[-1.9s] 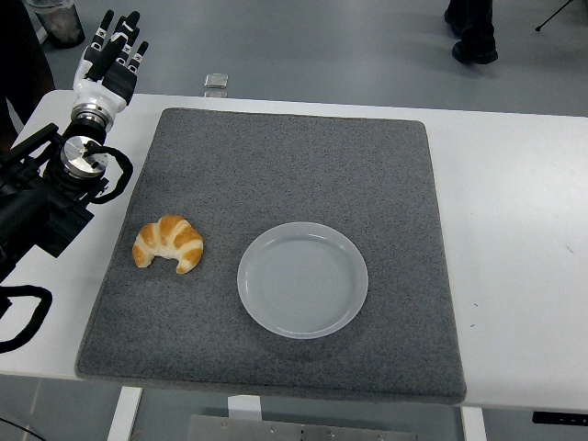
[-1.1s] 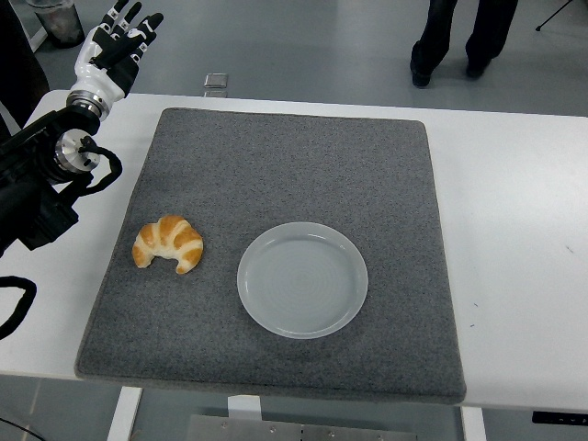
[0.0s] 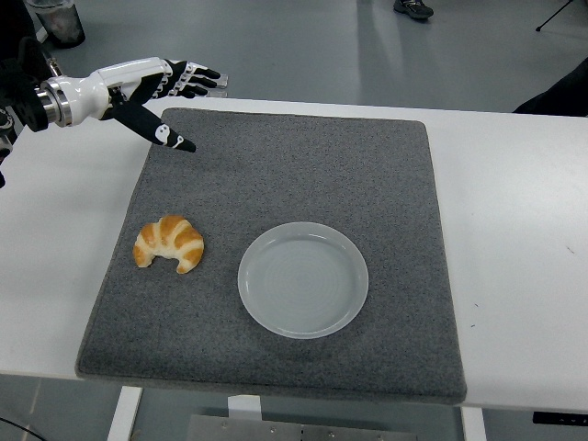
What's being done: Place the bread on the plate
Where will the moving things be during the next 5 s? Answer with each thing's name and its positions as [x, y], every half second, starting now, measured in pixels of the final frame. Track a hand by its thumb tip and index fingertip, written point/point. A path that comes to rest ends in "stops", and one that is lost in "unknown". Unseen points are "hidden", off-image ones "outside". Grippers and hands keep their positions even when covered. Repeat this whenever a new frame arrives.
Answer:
golden croissant: [169, 243] [169, 243] [169, 243] [169, 243] [169, 243] [169, 243] [169, 243] [170, 237] [171, 226] [179, 196] [190, 121]
black and white robot hand: [194, 149]/[219, 75] [167, 223]/[215, 162] [134, 238]/[188, 180] [135, 253]/[190, 198] [149, 260]/[204, 206] [151, 265]/[207, 214] [155, 264]/[206, 224] [163, 256]/[203, 227] [167, 243]/[200, 220] [175, 213]/[207, 189] [186, 141]/[222, 116]

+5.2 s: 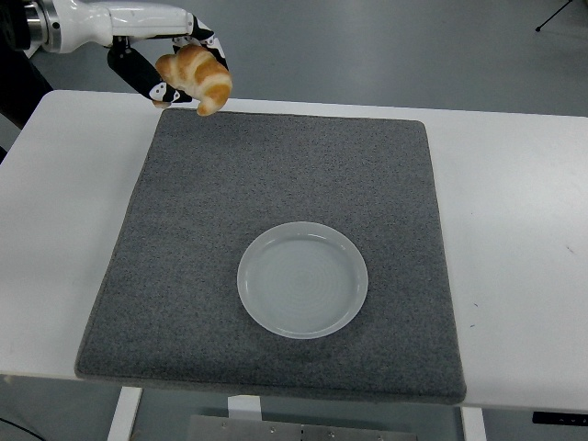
golden croissant: [194, 77] [286, 101] [328, 171] [314, 229] [295, 262] [291, 272] [295, 270] [297, 273] [297, 279] stops
black and white robot hand: [190, 99]/[228, 72] [280, 124]/[328, 98] [320, 190]/[369, 174] [304, 243]/[351, 236] [285, 272]/[327, 270] [283, 281]/[323, 280] [287, 279]/[327, 279] [295, 276]/[349, 262] [304, 273]/[380, 237] [296, 186]/[346, 131] [264, 76]/[268, 12]

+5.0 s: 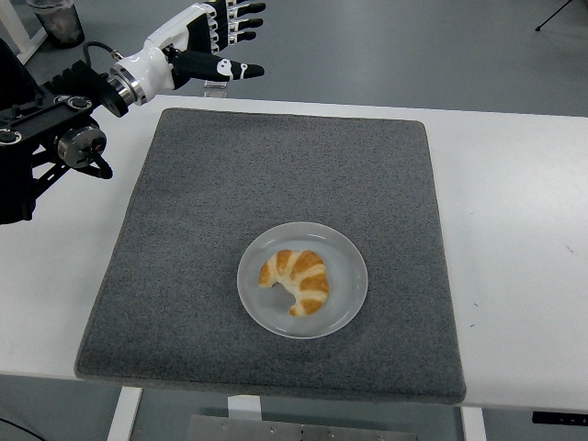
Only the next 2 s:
black and white robot hand: [263, 71]/[265, 6] [199, 37]/[177, 0] [168, 23]/[135, 2] [169, 25]/[138, 10] [177, 26]/[146, 17]

